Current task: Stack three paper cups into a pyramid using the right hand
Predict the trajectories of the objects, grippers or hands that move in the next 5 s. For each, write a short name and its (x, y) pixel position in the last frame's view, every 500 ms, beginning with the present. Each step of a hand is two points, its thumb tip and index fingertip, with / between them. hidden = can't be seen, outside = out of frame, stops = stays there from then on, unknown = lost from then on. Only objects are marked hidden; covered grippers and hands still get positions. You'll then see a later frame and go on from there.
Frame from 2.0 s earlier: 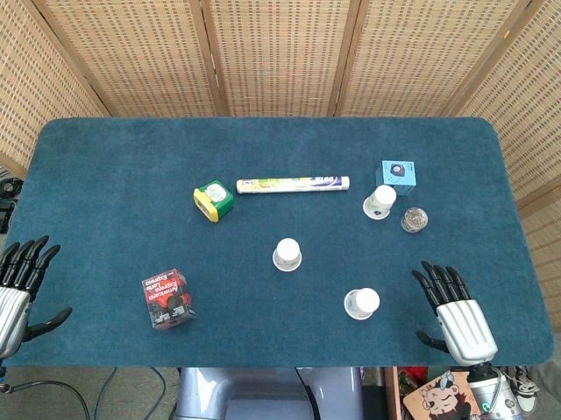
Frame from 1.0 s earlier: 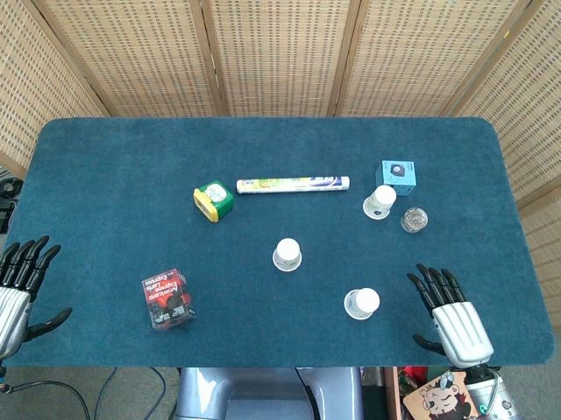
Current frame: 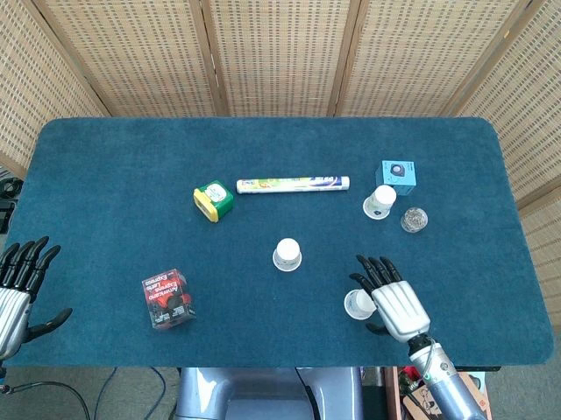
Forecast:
white paper cup: (361, 304) (361, 304) (361, 304) (361, 304) (360, 305) (354, 298) (343, 282) (333, 261) (329, 256) (323, 254) (319, 252)
right robot hand: (366, 325)/(350, 276) (359, 318)/(344, 272) (367, 321)/(354, 276) (370, 318)/(359, 280) (370, 317)/(361, 283) (363, 310)/(354, 277) (351, 294)/(342, 261) (340, 272)/(332, 240) (337, 267)/(327, 235) (330, 266)/(320, 234) (325, 264)/(314, 232)

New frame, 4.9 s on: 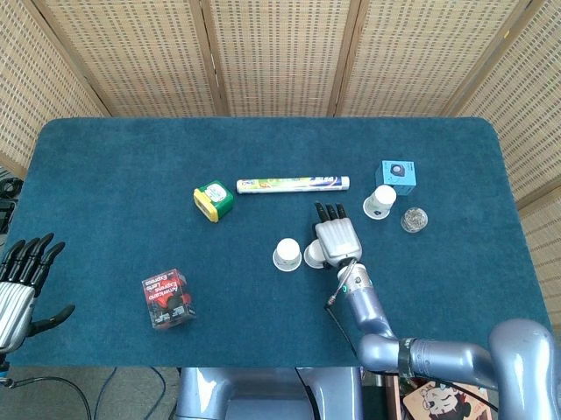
left robot hand: (75, 305)/(65, 242) (76, 306)/(67, 244) (76, 306)/(67, 244) (77, 307)/(68, 244) (75, 304)/(67, 241) (76, 302)/(67, 239) (78, 302)/(70, 239) (80, 302)/(73, 240) (82, 302)/(76, 240) stops
right robot hand: (325, 264)/(315, 232) (323, 263)/(312, 230) (328, 266)/(313, 219) (352, 255)/(337, 203) (359, 227)/(351, 178) (373, 217)/(367, 173) (382, 213)/(379, 172) (385, 213)/(383, 174) (385, 213)/(383, 175) stops

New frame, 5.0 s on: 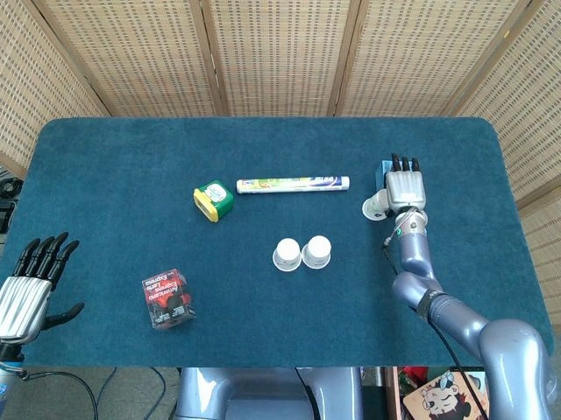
white paper cup: (380, 204) (374, 203) (359, 205) (332, 220) (308, 235) (303, 240) stops
right robot hand: (387, 213)/(385, 178) (382, 212)/(379, 177) (369, 216)/(364, 178) (344, 232)/(333, 192) (319, 246)/(303, 206) (314, 252)/(295, 212) (313, 254)/(295, 214) (320, 251)/(302, 203) (349, 238)/(337, 181) (395, 251)/(385, 185) (430, 310)/(424, 249)

